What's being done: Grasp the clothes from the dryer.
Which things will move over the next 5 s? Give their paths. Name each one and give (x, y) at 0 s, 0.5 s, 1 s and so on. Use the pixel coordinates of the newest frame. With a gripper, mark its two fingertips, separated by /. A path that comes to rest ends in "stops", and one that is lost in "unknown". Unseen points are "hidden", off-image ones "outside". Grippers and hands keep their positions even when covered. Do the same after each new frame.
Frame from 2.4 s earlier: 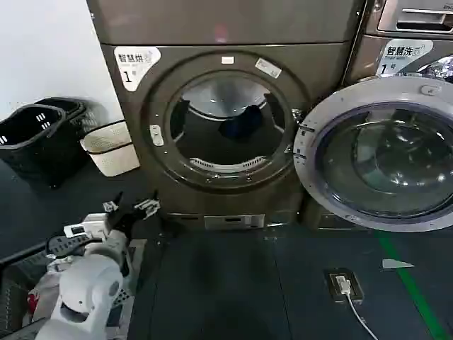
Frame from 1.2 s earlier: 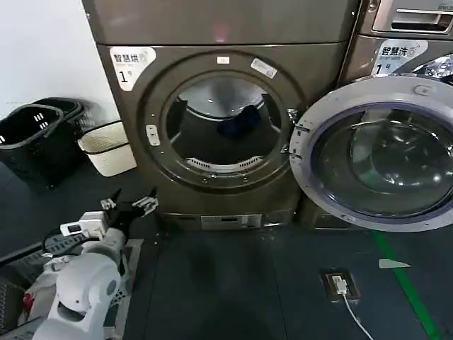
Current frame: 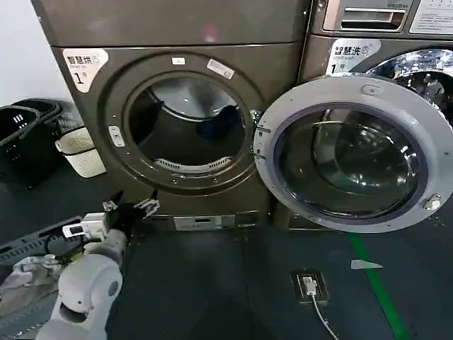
dark blue garment: (218, 123) (209, 124) (207, 125) (206, 127) (204, 133) (202, 139) (199, 146) (197, 154) (196, 159) hidden hidden
black two-finger gripper: (122, 191)/(156, 188) (122, 191)/(156, 188) (124, 188)/(158, 187) (124, 188)/(159, 186) (128, 187)/(163, 184) (132, 185)/(167, 182) (135, 183)/(169, 181) (135, 183)/(170, 181) (136, 183)/(171, 182) stops

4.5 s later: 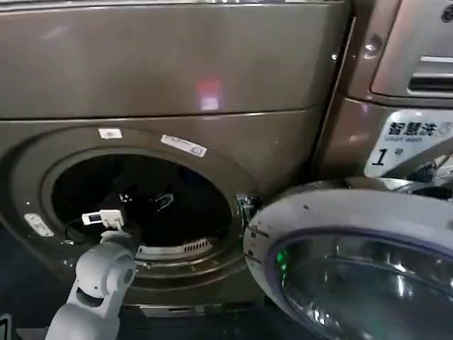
black two-finger gripper: (137, 183)/(171, 182) (139, 181)/(173, 181) (139, 183)/(173, 182) (147, 180)/(179, 179) (154, 176)/(184, 177) (155, 176)/(181, 177) (152, 179)/(175, 179) (147, 181)/(169, 182) (143, 183)/(164, 184) (143, 185)/(160, 186) (147, 185)/(155, 186)

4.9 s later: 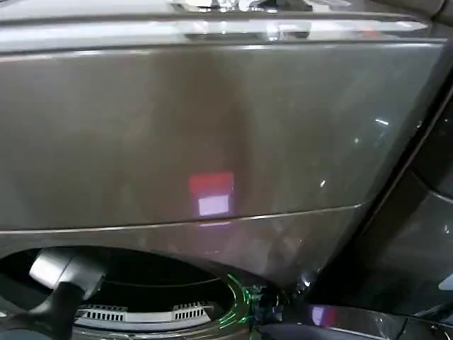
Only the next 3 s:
black two-finger gripper: (147, 186)/(155, 186) (149, 185)/(154, 185) (153, 184)/(155, 184) (162, 182)/(165, 182) (173, 182)/(176, 182) (178, 183)/(181, 183) (179, 184)/(182, 184)

